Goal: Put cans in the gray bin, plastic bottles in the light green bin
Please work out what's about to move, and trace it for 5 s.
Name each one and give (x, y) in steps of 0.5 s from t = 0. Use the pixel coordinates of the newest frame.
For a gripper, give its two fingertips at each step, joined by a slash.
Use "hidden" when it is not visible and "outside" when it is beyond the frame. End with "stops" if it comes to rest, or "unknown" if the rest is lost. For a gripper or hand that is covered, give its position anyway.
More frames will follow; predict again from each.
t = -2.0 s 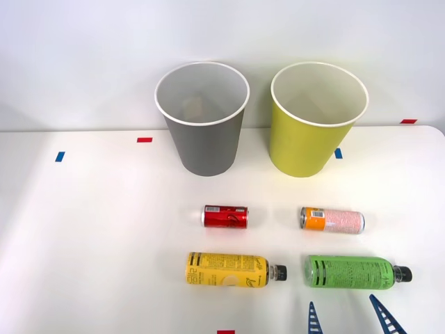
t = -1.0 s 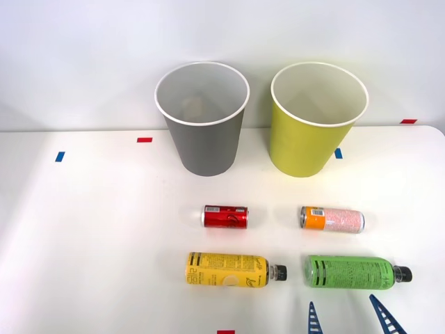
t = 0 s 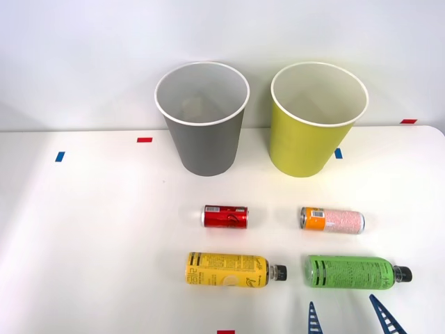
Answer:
robot's right gripper: (314, 305)/(370, 299) (314, 305)/(370, 299) (314, 305)/(370, 299) (314, 305)/(370, 299) (314, 305)/(370, 299) (314, 305)/(370, 299) (314, 305)/(370, 299) (315, 296)/(370, 292) (328, 270)/(380, 276) (343, 264)/(393, 278) (361, 252)/(397, 284)

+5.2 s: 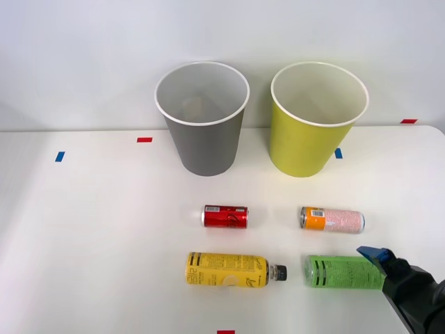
green plastic bottle: (356, 272) (356, 272) (356, 272) (356, 272) (356, 272) (356, 272) (356, 272) (367, 277) (389, 278) (390, 250) (382, 213)
robot's right gripper: (362, 250)/(391, 291) (364, 263)/(380, 318) (372, 252)/(379, 308) (369, 247)/(378, 301) (362, 251)/(370, 304) (358, 251)/(366, 303) (353, 249)/(361, 298) (363, 268)/(369, 284) (387, 268)/(392, 274) (398, 248)/(406, 253) (384, 209)/(392, 211)

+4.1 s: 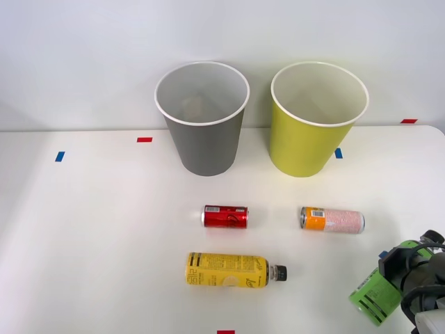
green plastic bottle: (395, 278) (388, 241) (380, 204) (373, 166) (361, 114) (348, 77) (336, 44) (333, 31) (307, 102) (299, 130) (300, 134)
robot's right gripper: (392, 266)/(399, 272) (398, 241)/(405, 245) (381, 198)/(390, 200) (362, 154)/(371, 155) (349, 101)/(357, 101) (342, 48)/(350, 49) (331, 26)/(338, 27) (325, 18)/(338, 19) (310, 10)/(359, 14) (321, 47)/(368, 47) (345, 89)/(395, 89)

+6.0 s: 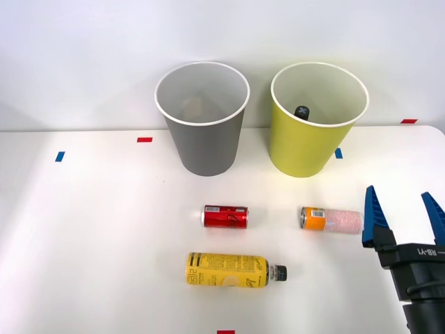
robot's right gripper: (374, 189)/(424, 195) (372, 211)/(427, 218) (368, 232)/(427, 237) (367, 245)/(427, 251) (356, 256)/(414, 262) (349, 279)/(408, 282) (338, 309)/(398, 310) outside outside stops

